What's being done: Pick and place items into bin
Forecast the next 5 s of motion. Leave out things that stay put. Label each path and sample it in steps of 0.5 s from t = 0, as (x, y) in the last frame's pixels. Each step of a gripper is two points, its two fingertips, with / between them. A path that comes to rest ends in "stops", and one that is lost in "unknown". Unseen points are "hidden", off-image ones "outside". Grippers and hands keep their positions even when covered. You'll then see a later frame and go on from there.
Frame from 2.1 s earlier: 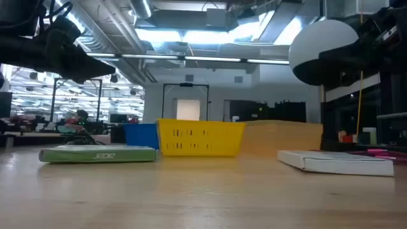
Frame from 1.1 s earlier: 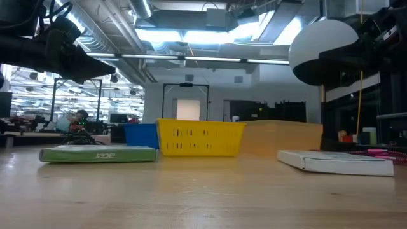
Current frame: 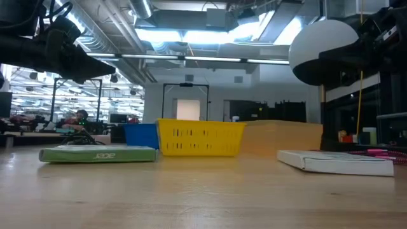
robot's left gripper: (115, 72)/(115, 72) (115, 72)/(115, 72) (115, 72)/(115, 72) (115, 72)/(115, 72) (115, 72)/(115, 72) (115, 72)/(115, 72) (115, 72)/(115, 72) (115, 72)/(115, 72) (115, 71)/(115, 71) (114, 69)/(114, 69) (122, 49)/(122, 48)
robot's right gripper: (319, 57)/(319, 57) (319, 57)/(319, 57) (319, 57)/(319, 57) (319, 57)/(319, 57) (319, 57)/(319, 57) (319, 57)/(319, 57) (319, 57)/(319, 57) (319, 57)/(319, 57) (319, 57)/(319, 57) (319, 52)/(319, 52) (309, 45)/(309, 45)

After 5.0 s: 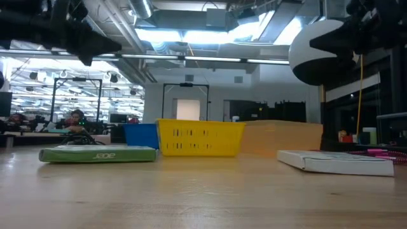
coiled pink braided cable: (375, 155) (375, 155) (375, 155) (375, 155) (375, 155) (375, 155) (375, 155) (375, 155) (359, 130) (331, 87) (314, 66)
robot's left gripper: (123, 47)/(123, 47) (136, 65)/(136, 65) (136, 56)/(136, 56) stops
robot's right gripper: (308, 44)/(308, 44) (306, 67)/(306, 67) (329, 78)/(329, 78) (344, 95)/(344, 95) (346, 106)/(346, 107) (356, 139)/(354, 138) (358, 160)/(357, 158) (360, 166)/(358, 165) (357, 159)/(357, 159) (334, 98)/(334, 98) (301, 62)/(301, 62)

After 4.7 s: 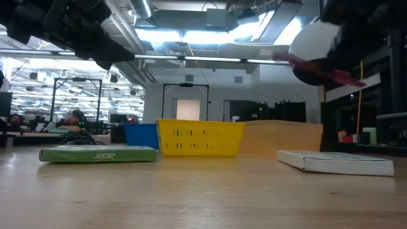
coiled pink braided cable: (320, 70) (311, 63) (301, 55) (289, 53) (245, 54) (216, 52) (214, 61) (212, 69) (200, 95) (196, 108) (199, 131)
robot's left gripper: (134, 58)/(133, 58) (135, 56)/(134, 56) (137, 51)/(137, 51) (137, 51)/(137, 51) (139, 45)/(139, 45) (137, 43)/(137, 43) (129, 50)/(129, 50) stops
robot's right gripper: (317, 70)/(317, 70) (300, 55)/(300, 55) (299, 59)/(299, 59) (286, 56)/(286, 56) (242, 57)/(242, 57) (214, 57)/(214, 57) (216, 54)/(216, 54) (214, 66)/(214, 66) (202, 102)/(202, 102) (198, 113)/(198, 113) (198, 114)/(199, 115)

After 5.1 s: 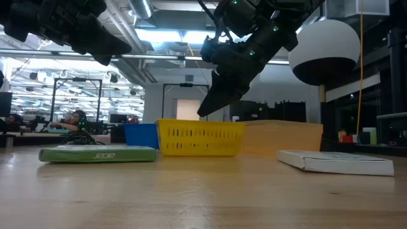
coiled pink braided cable: (200, 137) (200, 148) stops
robot's left gripper: (130, 49)/(130, 49) (130, 49)/(130, 49) (131, 46)/(131, 46) (130, 45)/(130, 45) (136, 55)/(136, 55) (134, 60)/(134, 60) (127, 77)/(128, 77) (115, 95)/(116, 95) (107, 102)/(114, 103) (104, 109)/(114, 112) (94, 127)/(103, 131)
robot's right gripper: (198, 114)/(199, 115) (195, 98)/(196, 99) (196, 70)/(196, 71) (217, 63)/(217, 63) (227, 72)/(227, 72) (227, 71)/(227, 72) (229, 78)/(229, 78) (229, 78)/(229, 78) (228, 73)/(228, 73) stops

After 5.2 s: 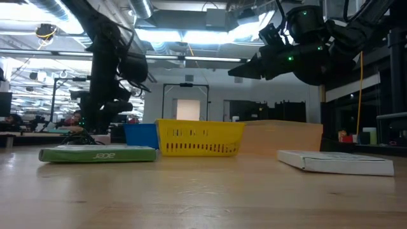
small pale pink box: (99, 139) (99, 138) (97, 138) (93, 137) (90, 137) (105, 112) (126, 82) (135, 75) (141, 75) (147, 80) (152, 86)
robot's left gripper: (93, 130)/(102, 134) (94, 136)/(103, 139) (91, 139)/(100, 142) (86, 142)/(91, 144) (87, 140)/(91, 142) (100, 116)/(104, 117) (133, 81)/(135, 80) (147, 73)/(147, 70) (149, 73)/(150, 70) (162, 86)/(164, 84) (157, 93)/(160, 91)

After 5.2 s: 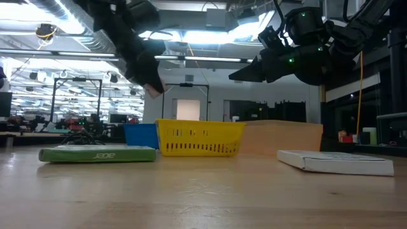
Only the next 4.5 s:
small pale pink box: (155, 88) (155, 104) (153, 120) hidden hidden hidden hidden hidden hidden hidden
robot's left gripper: (158, 94)/(161, 93) (156, 111)/(159, 110) (156, 125)/(159, 125) (156, 131)/(160, 132) (160, 128)/(164, 130) (171, 116)/(173, 118) (169, 92)/(170, 92) (164, 69)/(164, 69) (155, 75)/(155, 75) (150, 74)/(150, 74)
robot's right gripper: (229, 77)/(229, 77) (229, 79)/(229, 79) (229, 79)/(229, 79) (229, 79)/(229, 79) (229, 79)/(229, 79) (229, 79)/(229, 79) (231, 85)/(231, 85) (231, 86)/(231, 86) (230, 83)/(230, 83) (226, 68)/(226, 68)

